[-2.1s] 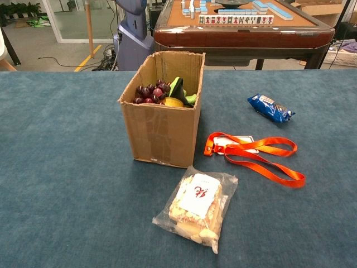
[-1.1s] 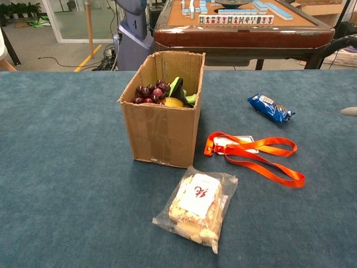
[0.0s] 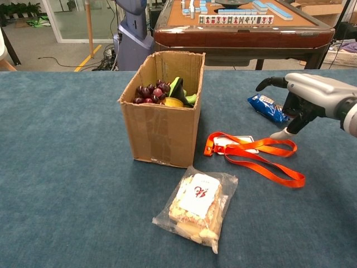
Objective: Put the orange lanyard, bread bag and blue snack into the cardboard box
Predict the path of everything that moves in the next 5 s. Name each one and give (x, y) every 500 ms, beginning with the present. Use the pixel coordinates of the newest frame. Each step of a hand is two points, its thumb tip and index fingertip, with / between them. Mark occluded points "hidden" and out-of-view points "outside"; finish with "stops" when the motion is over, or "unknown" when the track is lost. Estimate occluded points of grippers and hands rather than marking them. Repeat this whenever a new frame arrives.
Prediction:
robot hand: (272, 136)/(257, 89) (249, 150)/(241, 107) (238, 161)/(228, 119) (235, 163)/(225, 122) (234, 165)/(226, 124) (236, 161)/(227, 121) (236, 159)/(228, 121) (236, 155)/(228, 129) (237, 153)/(229, 132) stops

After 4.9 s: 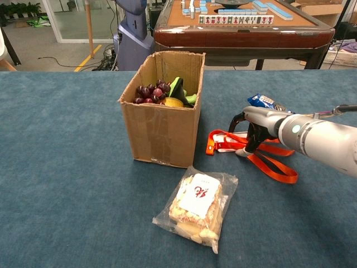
orange lanyard with badge: (250, 150) (248, 149) (245, 132) (243, 103) (238, 62) (220, 27) (190, 23) (169, 37) (169, 58) (175, 72) (173, 81)
robot hand: (237, 152)/(230, 132) (236, 150)/(229, 131) (240, 132)/(230, 110) (245, 105)/(233, 78) (240, 63)/(228, 33) (218, 25)/(207, 0) (185, 19)/(176, 0) (163, 36)/(156, 10) (166, 57)/(159, 31) (177, 74)/(171, 48) (182, 81)/(173, 45)

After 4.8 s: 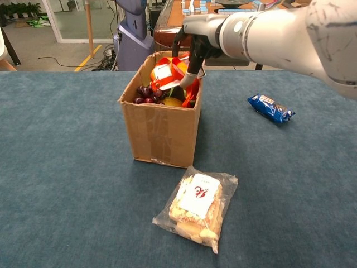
orange lanyard with badge: (175, 79) (172, 85) stops
clear bread bag: (197, 207) (197, 207) (197, 207) (197, 207) (197, 207) (197, 207) (196, 205) (196, 204) (179, 189) (128, 88) (147, 39)
robot hand: (181, 85)/(175, 56) (184, 74)/(171, 29) (218, 113)/(179, 66) (247, 155)/(187, 107) (250, 200)/(187, 157) (225, 221)/(165, 177) (213, 228)/(157, 184) (214, 225)/(174, 188) (199, 212)/(158, 171) (156, 118)/(110, 52) (164, 63)/(132, 5)

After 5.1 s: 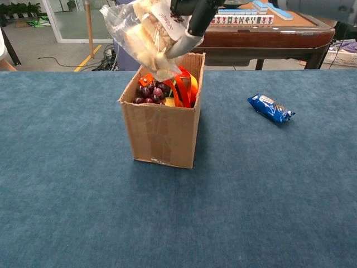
clear bread bag: (155, 32) (170, 55) (169, 84) stops
blue snack packet: (271, 108) (271, 108) (271, 108) (271, 108) (271, 108) (271, 108) (271, 108) (271, 108) (265, 108) (258, 109) (258, 109)
robot hand: (168, 55)/(141, 0) (178, 74)/(161, 30) (189, 71)/(172, 0) (257, 55)/(241, 5) (306, 76)/(289, 29) (330, 98)/(314, 58) (318, 118)/(304, 84) (305, 130)/(291, 99) (292, 139)/(278, 109) (270, 147)/(252, 115) (262, 123)/(244, 94)

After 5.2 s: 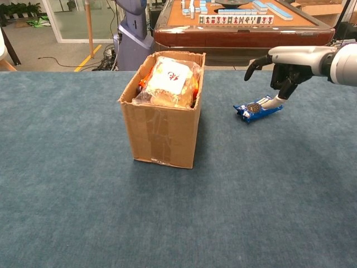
blue snack packet: (258, 109) (258, 109) (258, 109) (258, 110) (260, 109) (252, 74) (226, 41) (187, 37) (175, 52) (179, 75) (179, 75)
robot hand: (263, 106)/(246, 79) (267, 98)/(254, 75) (264, 113)/(253, 92) (262, 119)/(255, 102) (262, 115)/(255, 100) (254, 82)/(247, 64) (228, 52)/(223, 30) (188, 47)/(187, 26) (172, 52)/(172, 25) (185, 53)/(183, 17) (271, 47)/(266, 23)

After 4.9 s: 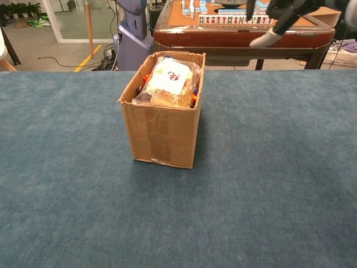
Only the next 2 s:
robot hand: (251, 45)/(248, 19) (351, 57)/(338, 38) outside outside outside

